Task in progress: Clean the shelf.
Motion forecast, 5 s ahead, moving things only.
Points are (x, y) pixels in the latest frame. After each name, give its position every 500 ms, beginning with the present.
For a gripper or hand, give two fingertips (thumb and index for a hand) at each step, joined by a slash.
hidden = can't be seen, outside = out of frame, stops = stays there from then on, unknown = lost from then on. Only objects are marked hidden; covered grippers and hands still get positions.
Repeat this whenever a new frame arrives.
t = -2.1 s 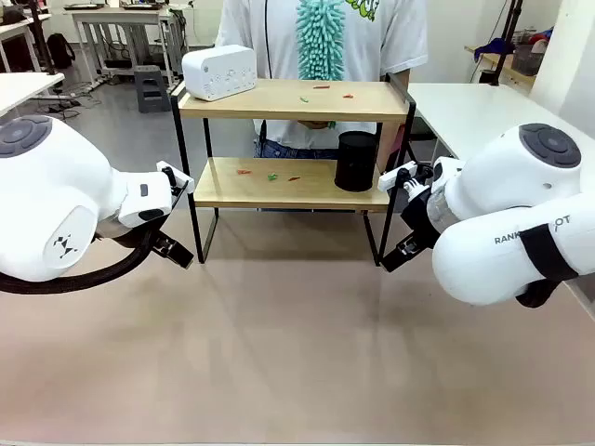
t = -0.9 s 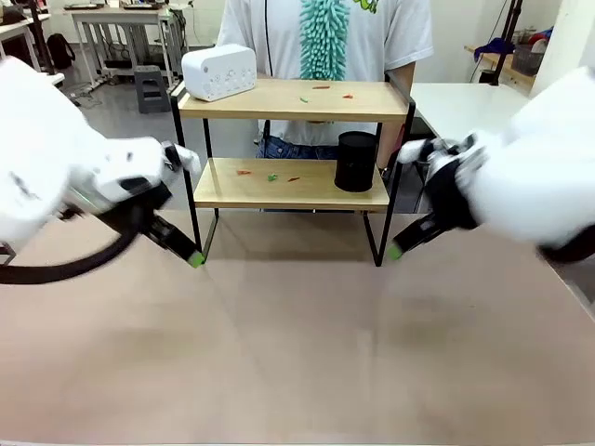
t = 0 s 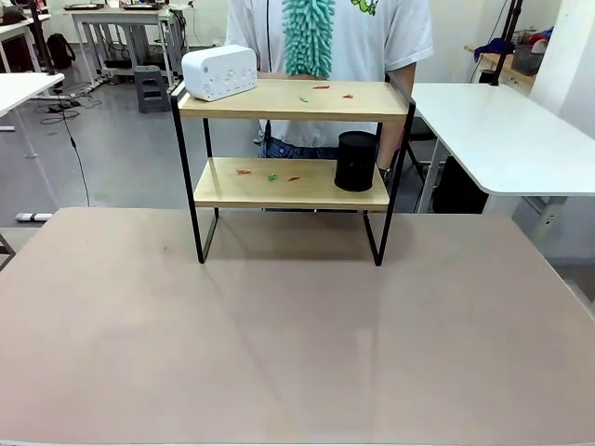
teal microfiber duster: (308, 17) (195, 14) (130, 102) (133, 101) (133, 100) (130, 95) (135, 99) (135, 99) (129, 99) (123, 99) (100, 100)
hand on the left: (311, 77)/(321, 84) (224, 54)/(219, 64) (183, 64)/(177, 72) (180, 63)/(173, 72) (180, 63)/(173, 72) (179, 61)/(170, 68) (179, 63)/(172, 71) (182, 72)/(175, 79) (197, 113)/(190, 124) (211, 155)/(205, 168) (221, 189)/(216, 204)
hand on the right: (369, 199)/(365, 214) (370, 199)/(365, 214) (369, 199)/(364, 214) (366, 199)/(360, 214) (365, 199)/(358, 214) (365, 199)/(358, 214) (365, 199)/(358, 214) (364, 199)/(357, 214) (360, 198)/(353, 213) (355, 197)/(350, 212) (349, 196)/(345, 211)
robot's left gripper: outside outside outside outside outside/(15, 86) (117, 78)/(117, 131) (138, 91)/(135, 143) (140, 105)/(140, 120) (143, 108)/(143, 113) (144, 109)/(144, 116) (72, 122)/(72, 128)

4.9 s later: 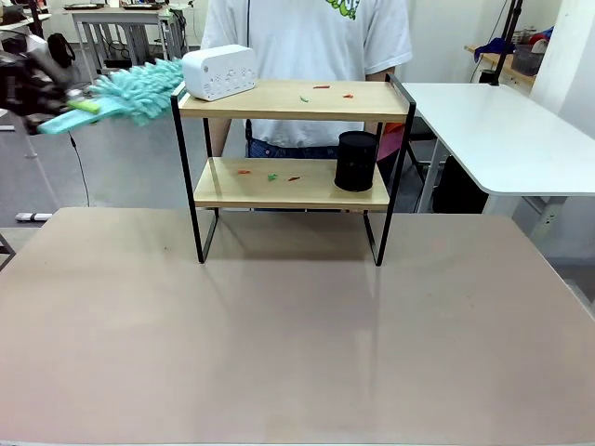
teal microfiber duster: (119, 98) (26, 107) (33, 162) (28, 149) (28, 149) (28, 149) (27, 52) (120, 53) (138, 62) (152, 56) (215, 65)
white box-shaped device: (219, 72) (219, 72) (219, 72) (219, 72) (251, 37) hidden hidden hidden hidden hidden hidden
hand on the left: (223, 189)/(218, 203) (214, 189)/(208, 205) (223, 190)/(218, 208) (219, 190)/(214, 208) (223, 190)/(218, 208) (219, 190)/(214, 206) (221, 190)/(215, 207) (223, 190)/(218, 208) (237, 192)/(234, 210) (255, 192)/(251, 210) (261, 192)/(258, 210)
hand on the right: (351, 196)/(347, 211) (340, 195)/(336, 211) (335, 193)/(329, 210) (242, 45)/(268, 36) (258, 28)/(266, 20) (302, 1)/(288, 2) (315, 1)/(291, 1) (316, 0)/(293, 0) (331, 0)/(309, 0) (354, 0)/(333, 0) (365, 0)/(344, 0)
robot's left gripper: (108, 115)/(107, 121) outside outside outside outside outside outside (93, 72)/(86, 75) (126, 94)/(119, 96) (128, 89)/(121, 91) (209, 89)/(202, 90)

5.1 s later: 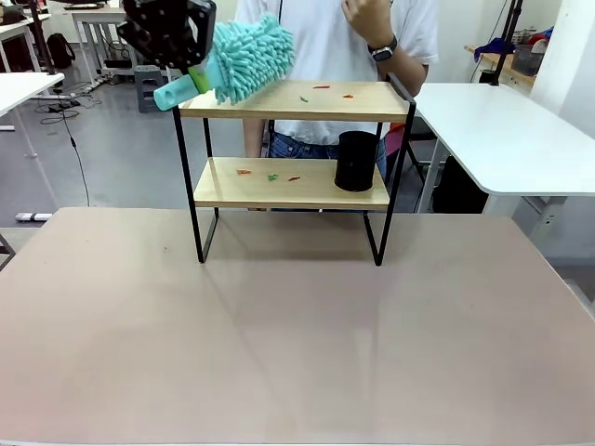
teal microfiber duster: (230, 68) (250, 76) (281, 79) (277, 89) (248, 83) (212, 54) (135, 36) (88, 74) (42, 113) (24, 129) (24, 129)
white box-shaped device: hidden hidden hidden hidden hidden hidden hidden hidden (250, 47) (242, 68) (242, 69)
small red scrap: (322, 87) (322, 87) (348, 90) hidden hidden hidden hidden hidden hidden hidden hidden
small green scrap: (304, 99) (304, 99) hidden hidden (347, 252) stops
small orange scrap: (348, 96) (348, 96) (348, 96) (352, 169) (320, 263) stops
hand on the right: (366, 0)/(345, 0) (366, 0)/(346, 0) (366, 0)/(346, 0) (366, 0)/(345, 0) (365, 0)/(345, 0) (364, 0)/(343, 0) (346, 4)/(325, 4) (303, 13)/(283, 13) (261, 22)/(240, 22) (250, 60)/(229, 64) (338, 124)/(348, 140)
robot's left gripper: (217, 92)/(210, 92) (234, 95)/(227, 95) (264, 97)/(258, 97) (233, 101)/(230, 101) (159, 81)/(159, 80) (161, 76)/(162, 75) outside (11, 179)/(5, 182) outside stops

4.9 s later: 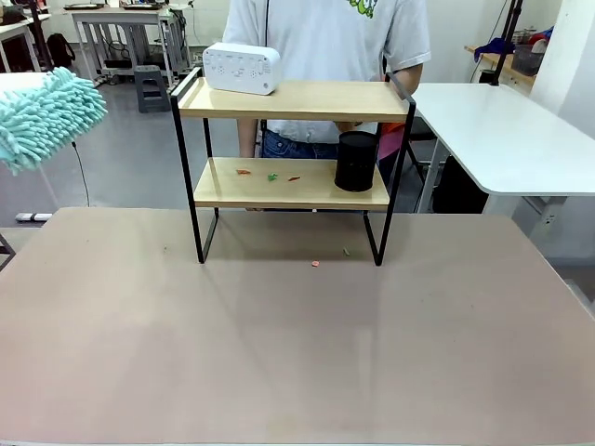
teal microfiber duster: (24, 129) (24, 129) (24, 129) (23, 147) (70, 213) (120, 217) (151, 209) (171, 193) (191, 176) (202, 174) (212, 180)
black cylindrical cup: (356, 162) (358, 160) (341, 88) (337, 15) (318, 21) (322, 24) (324, 25) stops
hand on the left: (258, 193)/(256, 211) (264, 193)/(262, 211) (281, 190)/(278, 207) (270, 193)/(268, 211) (260, 193)/(258, 211) (258, 193)/(258, 211) (259, 193)/(260, 211) (262, 193)/(262, 211) stops
hand on the right: (338, 116)/(339, 133) (336, 153)/(380, 169) (324, 87)/(337, 84) (324, 4)/(338, 0) (307, 11)/(318, 6) (311, 13)/(325, 8) (313, 14)/(328, 9) stops
robot's left gripper: outside outside outside outside outside (93, 254)/(89, 253) (66, 272)/(63, 270) (126, 245)/(121, 244) (181, 212)/(174, 213) (192, 205)/(185, 205) (202, 216)/(195, 216)

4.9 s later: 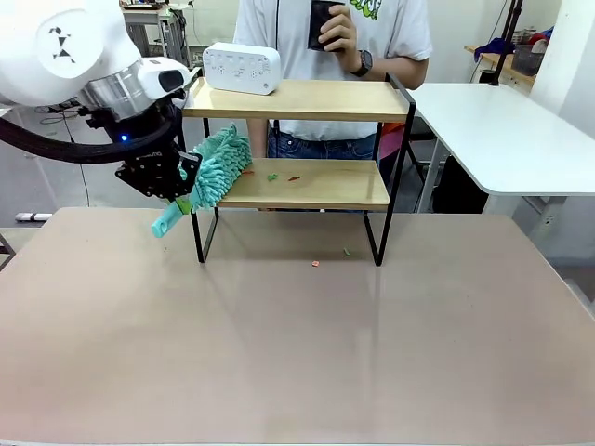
teal microfiber duster: (206, 178) (233, 186) (260, 190) (255, 235) (223, 235) (112, 194) (40, 187) (27, 196) (25, 191) (25, 190) (16, 100)
black cylindrical cup: (327, 25) (324, 26) (324, 26) (324, 26) (323, 28) (324, 28) (327, 30) (330, 59) (337, 136) (342, 149) (344, 154)
small orange scrap: (246, 172) (282, 182) (314, 188) (347, 282) (353, 306) stops
small green scrap: (272, 177) (289, 179) (322, 185) (371, 266) (381, 286) stops
small red scrap: (294, 178) (297, 177) (324, 182) (373, 275) (384, 298) stops
hand on the right: (316, 14)/(329, 10) (313, 15)/(326, 10) (313, 15)/(326, 10) (313, 15)/(326, 11) (312, 16)/(325, 12) (313, 17)/(327, 13) (315, 19)/(329, 15) (317, 48)/(334, 45) (315, 125)/(344, 128) (317, 133)/(355, 133) (348, 168)/(368, 176)
robot's left gripper: (199, 213)/(193, 214) (217, 223)/(211, 223) (242, 224)/(237, 223) (219, 245)/(217, 243) (146, 244)/(148, 241) (21, 228)/(23, 225) outside outside outside outside outside

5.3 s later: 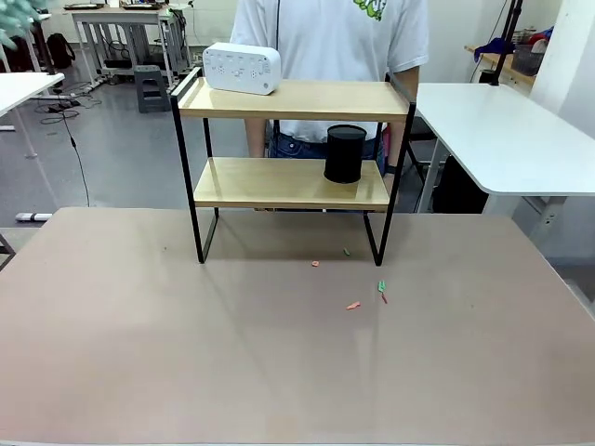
teal microfiber duster: (7, 11) (135, 159) (173, 197) (201, 188) (232, 175) (252, 170) (262, 167) (261, 166) (261, 166) (277, 156) (306, 140)
hand on the right: (378, 201)/(377, 216) (388, 210)/(388, 226) (392, 215)/(393, 232) outside outside outside outside outside outside outside outside
robot's left gripper: outside outside/(4, 246) outside (66, 210)/(75, 206) (101, 189)/(109, 188) (123, 177)/(131, 177) (127, 178)/(134, 178) (130, 175)/(137, 175) (130, 176)/(137, 176) (106, 166)/(149, 167) (53, 133)/(74, 135)
robot's right gripper: outside outside (592, 154)/outside (399, 106)/(405, 60) (338, 109)/(340, 66) (344, 162)/(347, 136) (343, 171)/(350, 145) (347, 185)/(349, 180) (348, 189)/(348, 188) (348, 191)/(350, 188) (376, 177)/(379, 173)

